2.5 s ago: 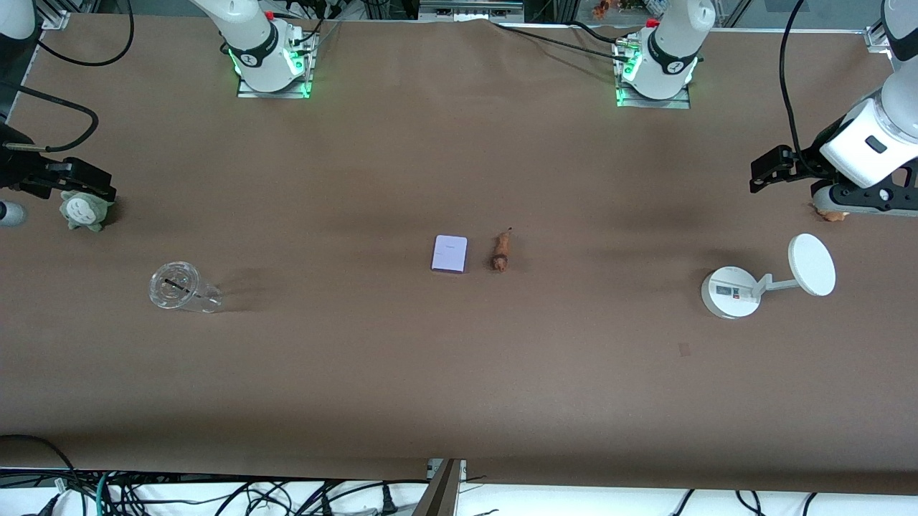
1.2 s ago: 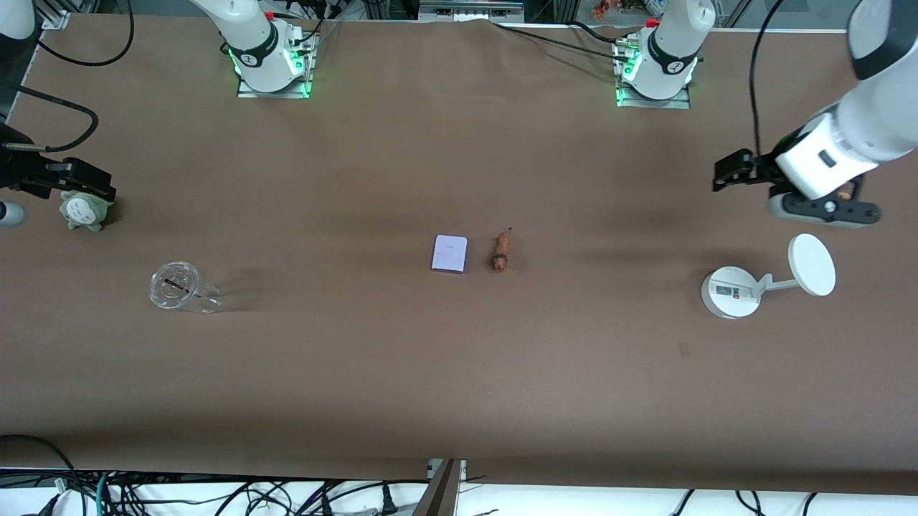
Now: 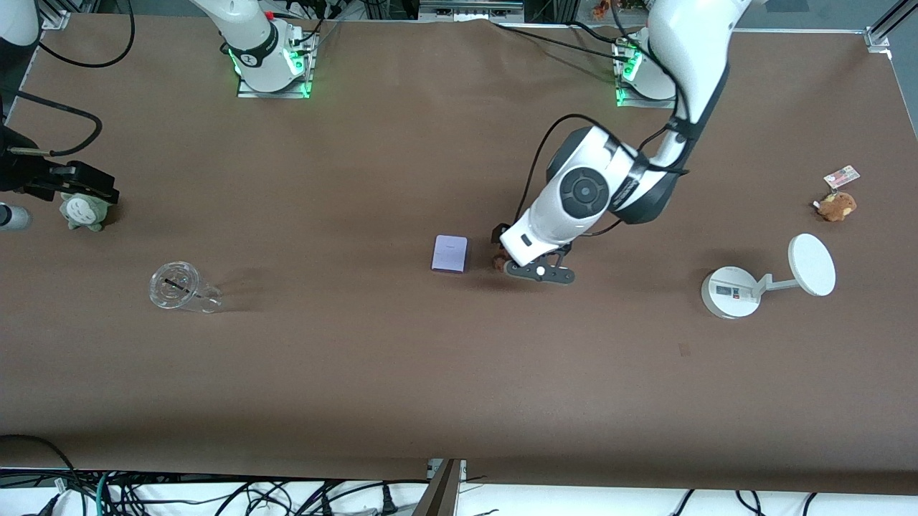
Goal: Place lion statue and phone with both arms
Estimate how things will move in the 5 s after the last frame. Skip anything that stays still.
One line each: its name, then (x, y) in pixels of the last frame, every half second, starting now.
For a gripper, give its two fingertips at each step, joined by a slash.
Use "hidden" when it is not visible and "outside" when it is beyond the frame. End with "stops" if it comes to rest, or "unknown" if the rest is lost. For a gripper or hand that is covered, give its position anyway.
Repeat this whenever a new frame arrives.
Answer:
brown lion statue: (501, 252) hidden hidden hidden hidden hidden hidden (678, 284) stops
robot's left gripper: (502, 244)/(542, 251) (475, 247)/(511, 254) (487, 255)/(503, 259) (517, 253)/(532, 256) (641, 261)/(658, 262) (688, 289)/(703, 290) (672, 290)/(686, 291) (664, 289)/(697, 291) (694, 288)/(737, 292) (766, 261)/(822, 263) (792, 220)/(854, 221)
robot's right gripper: (57, 196)/(115, 199) (81, 208)/(136, 209) (93, 213)/(148, 213) (146, 236)/(199, 234) (251, 253)/(297, 256) (356, 260)/(398, 267) (417, 256)/(454, 264) (436, 246)/(472, 252) (430, 253)/(467, 257) stops

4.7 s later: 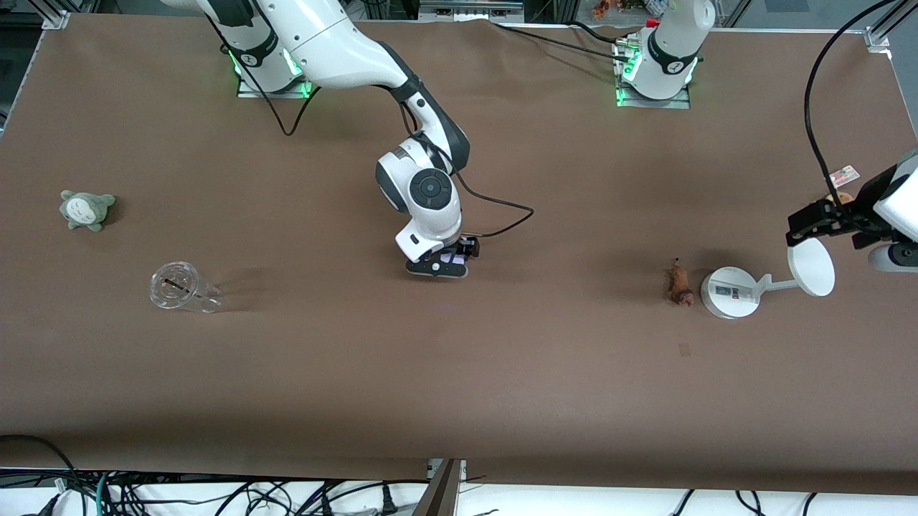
lavender folded phone: (449, 254) (426, 269) (403, 285) (371, 299) (299, 304) (261, 305) stops
robot's left gripper: (790, 239)/(851, 241) (787, 207)/(850, 208) (783, 193)/(845, 193) stops
robot's right gripper: (429, 253)/(465, 257) (430, 255)/(466, 258) (431, 261)/(462, 263) (342, 307)/(376, 308) (260, 316)/(293, 315) (246, 310)/(279, 309) (234, 313)/(274, 311) (167, 309)/(215, 303) (99, 255)/(153, 252) (73, 214)/(132, 208) (67, 187)/(125, 181)

